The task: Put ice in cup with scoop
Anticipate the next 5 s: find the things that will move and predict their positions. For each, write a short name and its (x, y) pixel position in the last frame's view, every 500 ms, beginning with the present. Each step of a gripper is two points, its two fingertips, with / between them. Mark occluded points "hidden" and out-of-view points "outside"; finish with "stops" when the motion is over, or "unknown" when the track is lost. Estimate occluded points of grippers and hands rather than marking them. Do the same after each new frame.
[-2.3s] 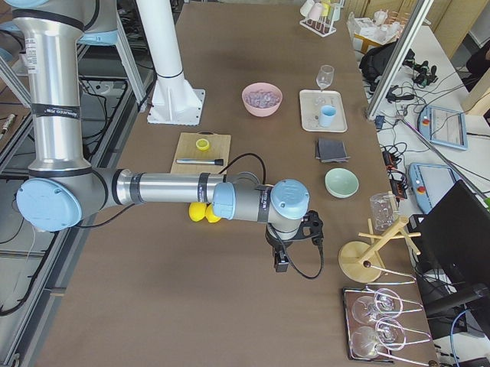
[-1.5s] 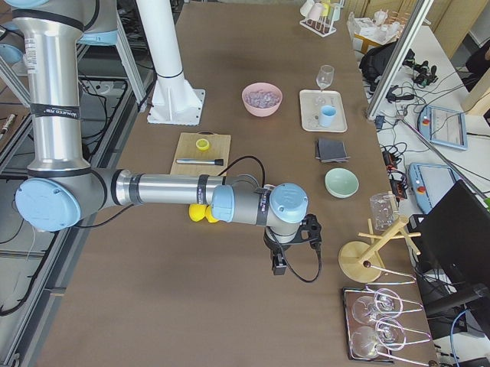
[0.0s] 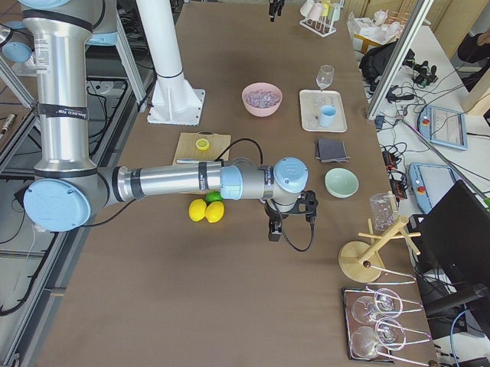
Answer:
metal ice scoop: hidden hidden hidden (270, 196) (270, 196) (270, 196) (271, 195) (274, 187) (278, 175) (284, 149) (286, 128)
robot's left gripper: (279, 18)/(272, 23) (276, 37)/(266, 41) (266, 56)/(252, 57) (262, 65)/(248, 65) (263, 77)/(248, 75) (261, 80)/(246, 79) (264, 82)/(248, 82) (268, 90)/(252, 89) (270, 93)/(255, 92) stops
robot's right gripper: (272, 210)/(271, 235) (268, 196)/(263, 218) (268, 185)/(261, 204) (257, 179)/(252, 197) (247, 177)/(243, 195) (243, 182)/(239, 199) (242, 187)/(239, 201) (242, 191)/(241, 195) (248, 169)/(247, 173) (261, 152)/(263, 155) (263, 153)/(268, 155)

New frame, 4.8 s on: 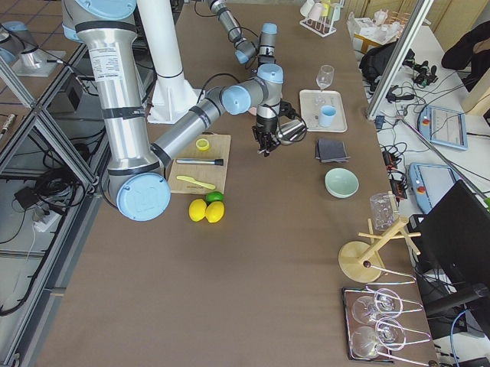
metal ice scoop: (289, 132) (280, 121) (272, 109) (267, 103) (266, 99) stops
robot's right gripper: (263, 153)/(266, 156) (264, 149)/(269, 150) (263, 135)/(269, 135) (269, 119)/(274, 119) (271, 112)/(276, 112) (270, 104)/(275, 105) (262, 98)/(266, 99) (257, 99)/(262, 100) (258, 101)/(263, 102) (260, 102)/(265, 103) (262, 103)/(267, 104)

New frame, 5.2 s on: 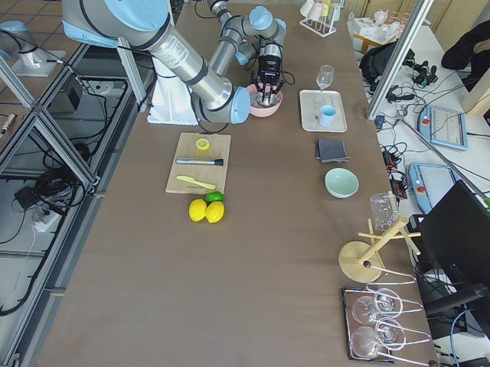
metal ice scoop: (265, 99) (265, 99) (266, 99) (266, 98) (266, 98) (267, 98) (269, 98) (270, 97) (270, 97) (272, 94) (275, 91)
robot's right gripper: (263, 103)/(268, 104) (264, 104)/(269, 104) (264, 106)/(268, 106) (264, 107)/(269, 108) (265, 108)/(269, 109) (263, 109)/(267, 109) (261, 111)/(265, 111) (259, 112)/(263, 112) stops

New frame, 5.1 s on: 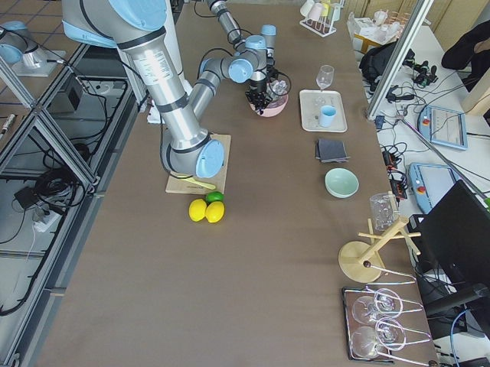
metal ice scoop: (276, 90) (285, 93) (295, 97) (303, 100) (310, 104) (316, 108) (318, 109) (318, 108) (318, 107) (321, 107) (325, 107)
robot's left gripper: (270, 95)/(255, 94) (273, 91)/(257, 90) (278, 81)/(262, 80) (282, 67)/(267, 69) (289, 54)/(277, 60) (291, 46)/(279, 54) (288, 26)/(279, 34) (278, 6)/(274, 14) outside/(270, 3) outside/(267, 3) outside/(266, 4)
robot's right gripper: (258, 112)/(261, 114) (269, 108)/(272, 110) (274, 113)/(277, 115) (278, 116)/(281, 119) (290, 115)/(293, 118) (296, 115)/(299, 118) (298, 115)/(301, 117) (295, 111)/(298, 113) (295, 107)/(298, 110) (298, 104)/(301, 107) (303, 107)/(306, 110)

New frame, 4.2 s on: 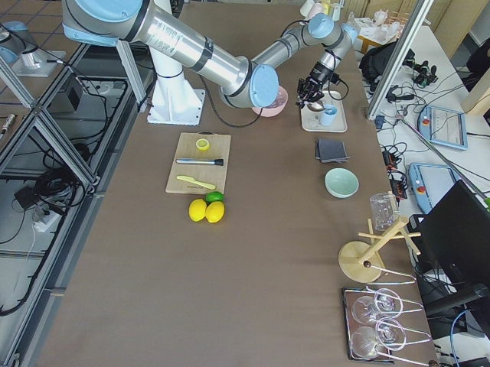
metal ice scoop: (318, 106) (322, 107) (324, 110) (314, 137) (303, 164) (293, 186) (285, 201) (281, 205) stops
robot's right gripper: (296, 106)/(299, 108) (299, 104)/(302, 106) (304, 112)/(307, 115) (293, 142)/(296, 145) (271, 168)/(271, 172) (259, 185)/(259, 189) (253, 200)/(252, 204) (250, 202)/(250, 207) (250, 200)/(249, 209) (260, 186)/(258, 204) (277, 191)/(276, 213)

